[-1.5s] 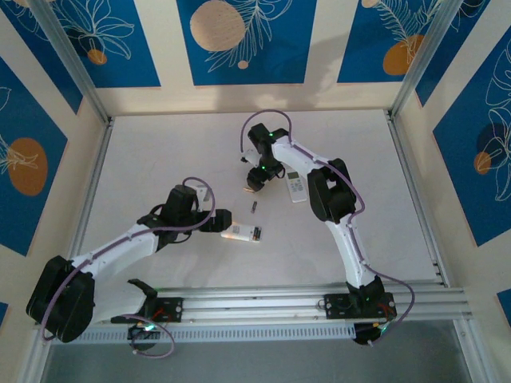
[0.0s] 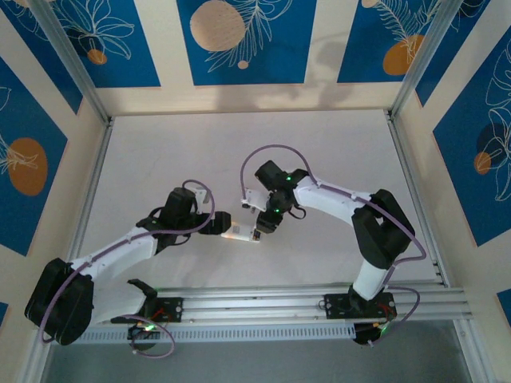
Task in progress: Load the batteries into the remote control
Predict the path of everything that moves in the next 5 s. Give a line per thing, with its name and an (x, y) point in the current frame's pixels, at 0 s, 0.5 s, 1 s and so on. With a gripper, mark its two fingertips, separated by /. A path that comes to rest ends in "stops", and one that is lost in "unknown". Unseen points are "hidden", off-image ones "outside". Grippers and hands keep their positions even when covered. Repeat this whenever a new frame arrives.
robot's left gripper: (206, 213)/(230, 216) (206, 214)/(229, 216) (206, 214)/(229, 216) (206, 214)/(229, 216) (207, 218)/(231, 220) (208, 218)/(231, 219) (208, 218)/(231, 219) (221, 221)/(242, 218) (202, 208)/(224, 203) (190, 209)/(210, 200) (194, 214)/(211, 200)
robot's right gripper: (265, 225)/(270, 213) (261, 232)/(265, 219) (260, 239)/(265, 225) (257, 237)/(266, 220) (268, 231)/(285, 233) (261, 230)/(274, 233) (260, 232)/(269, 233) (257, 232)/(264, 232) (246, 222)/(270, 207) (250, 239)/(260, 218) (251, 235)/(258, 223)

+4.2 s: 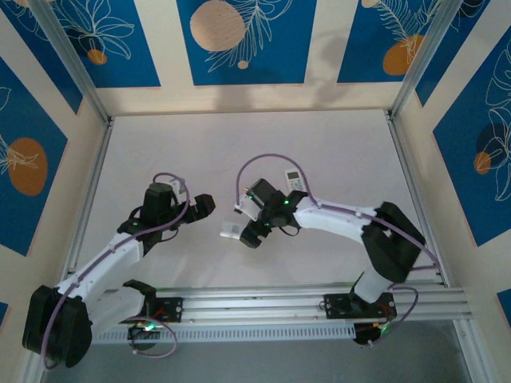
white remote control: (240, 233) (240, 233) (232, 228) (215, 215) (188, 195) (171, 180) (171, 180) (171, 180) hidden hidden hidden
white remote control: (295, 186) (295, 186) (295, 186) (295, 186) hidden (295, 186) (295, 186) (295, 186) (260, 180) (239, 185) (229, 188)
white battery cover: hidden hidden hidden (222, 225) (195, 213) hidden hidden hidden hidden hidden hidden
robot's left gripper: (191, 206)/(212, 198) (191, 210)/(210, 200) (199, 215)/(213, 200) (210, 208)/(212, 205) (179, 175)/(183, 174) (168, 168)/(174, 170) (176, 159)/(201, 159) (188, 187)/(210, 180) (218, 183)/(234, 173) (237, 176)/(242, 173) (216, 180)/(219, 177)
robot's right gripper: (249, 234)/(265, 211) (252, 239)/(260, 220) (241, 231)/(251, 222) (216, 226)/(230, 222) (247, 188)/(273, 188) (289, 189)/(316, 194) (291, 180)/(318, 182) (292, 192)/(315, 189) (268, 184)/(281, 183) (241, 198)/(254, 195) (232, 215)/(249, 191)

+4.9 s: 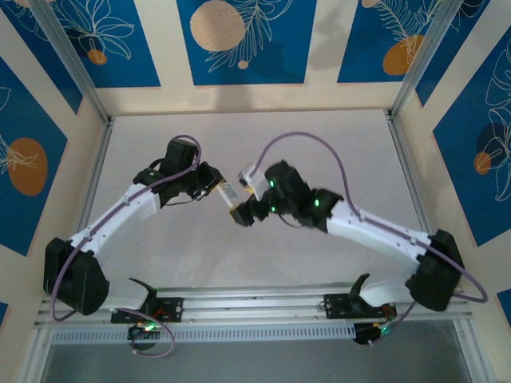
white remote control: (226, 191) (240, 173) (254, 155) (242, 157) (235, 158) (237, 176) (241, 190) (245, 210) (248, 232) (250, 241) (250, 241)
white battery cover: hidden hidden (267, 164) (253, 168) (244, 170) (244, 191) (252, 202) (258, 216) (263, 234) (264, 241) (264, 241)
robot's left gripper: (220, 180)/(223, 177) (210, 182)/(213, 179) (194, 165)/(211, 146) (227, 157)/(233, 143) (230, 147)/(231, 145) (234, 164)/(236, 163) (224, 167)/(237, 161) (198, 196)/(223, 195) (213, 227)/(237, 228) (226, 237)/(246, 238) (229, 240)/(244, 241)
robot's right gripper: (235, 205)/(254, 188) (230, 201)/(235, 191) (252, 174)/(256, 172) (244, 164)/(246, 165) (237, 169)/(247, 173) (237, 196)/(256, 179) (245, 188)/(256, 179) (261, 245)/(262, 232) (260, 233)/(270, 216) (269, 233)/(284, 235) (266, 238)/(278, 238)

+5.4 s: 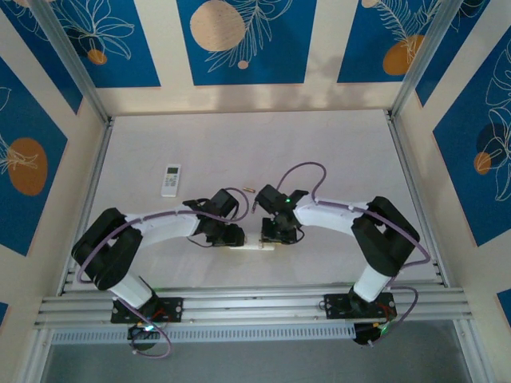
white battery cover: (269, 242) (291, 240) stops
black battery: (254, 207) (254, 207) (254, 207) hidden hidden hidden hidden (264, 243) stops
robot's left gripper: (232, 240)/(243, 241) (229, 239)/(245, 239) (208, 219)/(233, 219) (204, 222)/(230, 223) (205, 223)/(231, 224) (211, 225)/(237, 226) (212, 225)/(238, 226) (213, 228)/(238, 229) (214, 227)/(239, 228) (221, 230)/(243, 230) (224, 236)/(241, 236)
robot's right gripper: (273, 238)/(281, 239) (286, 229)/(300, 232) (264, 204)/(276, 206) (254, 205)/(263, 207) (266, 213)/(267, 213) (271, 237)/(272, 237) (267, 238)/(270, 239) stops

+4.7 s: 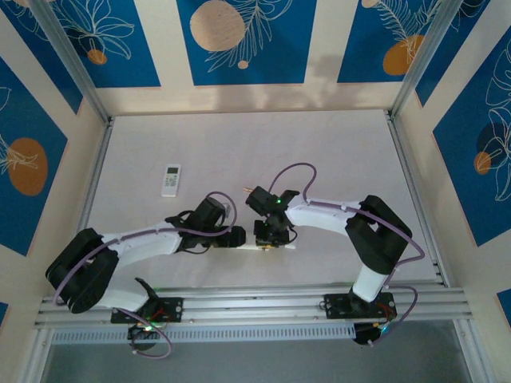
robot's right gripper: (266, 242)/(270, 242) (268, 240)/(270, 240) (268, 238)/(270, 238) (265, 235)/(270, 235) (265, 230)/(271, 230) (267, 236)/(272, 236) (267, 238)/(269, 238) (267, 235)/(269, 235) (263, 231)/(271, 231) (265, 235)/(272, 235) (265, 239)/(270, 239)

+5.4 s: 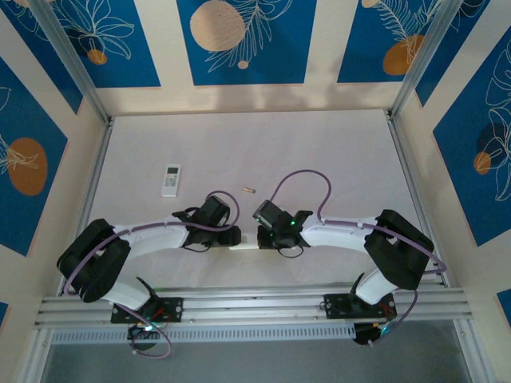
robot's right gripper: (266, 237)/(270, 237) (266, 236)/(269, 236) (263, 234)/(269, 234) (261, 226)/(270, 227) (275, 234)/(285, 235) (270, 243)/(278, 244) (271, 248)/(277, 248) (272, 243)/(275, 243) (267, 232)/(271, 232) stops

